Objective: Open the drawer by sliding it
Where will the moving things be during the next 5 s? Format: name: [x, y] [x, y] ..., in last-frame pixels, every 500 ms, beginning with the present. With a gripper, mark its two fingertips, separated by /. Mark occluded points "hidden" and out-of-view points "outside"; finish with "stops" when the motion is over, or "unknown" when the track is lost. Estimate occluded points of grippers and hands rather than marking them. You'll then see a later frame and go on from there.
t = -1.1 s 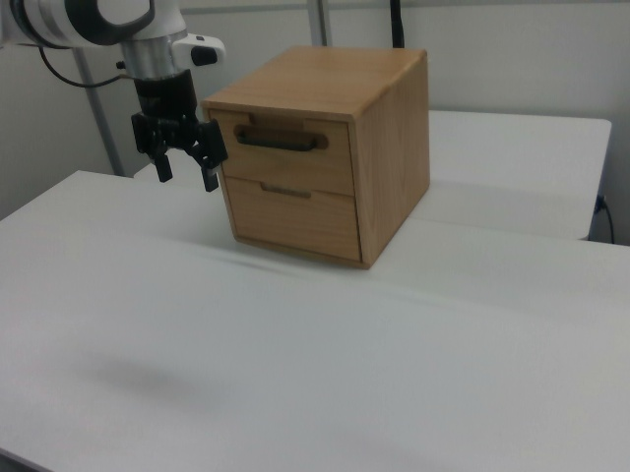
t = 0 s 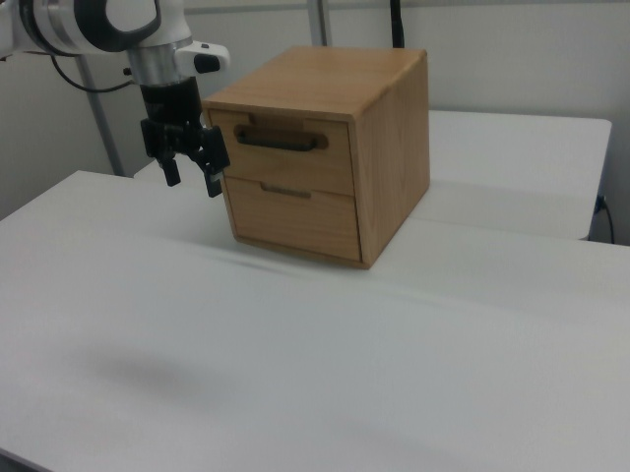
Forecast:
gripper: [216, 195]/[178, 185] [217, 199]/[200, 182] [225, 188]/[233, 158] [250, 176]/[269, 139] [268, 162]/[283, 119] [270, 163]/[281, 118] [259, 160]/[270, 117] [262, 159]/[268, 136] [267, 156]/[271, 142] [271, 152]/[273, 141] [271, 150]/[273, 142]

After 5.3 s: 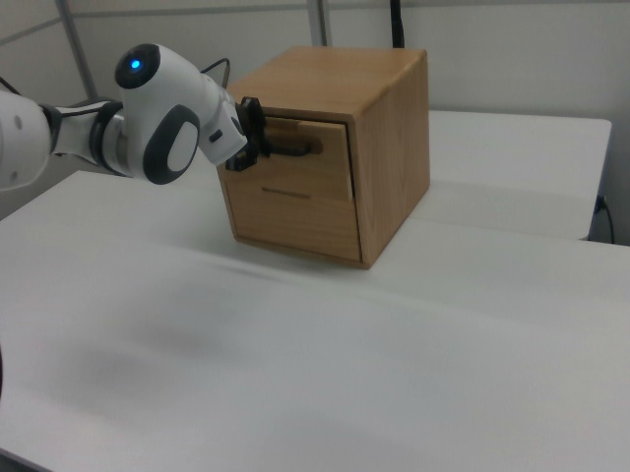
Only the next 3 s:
wooden drawer with black handle: [281, 157] [258, 180] [252, 187] stops
gripper: [266, 154]/[268, 147] [229, 185]/[232, 177] [213, 199]/[223, 176] [175, 185]/[189, 144] [172, 205]/[148, 185] [198, 216]/[154, 211] [208, 206]/[163, 203]

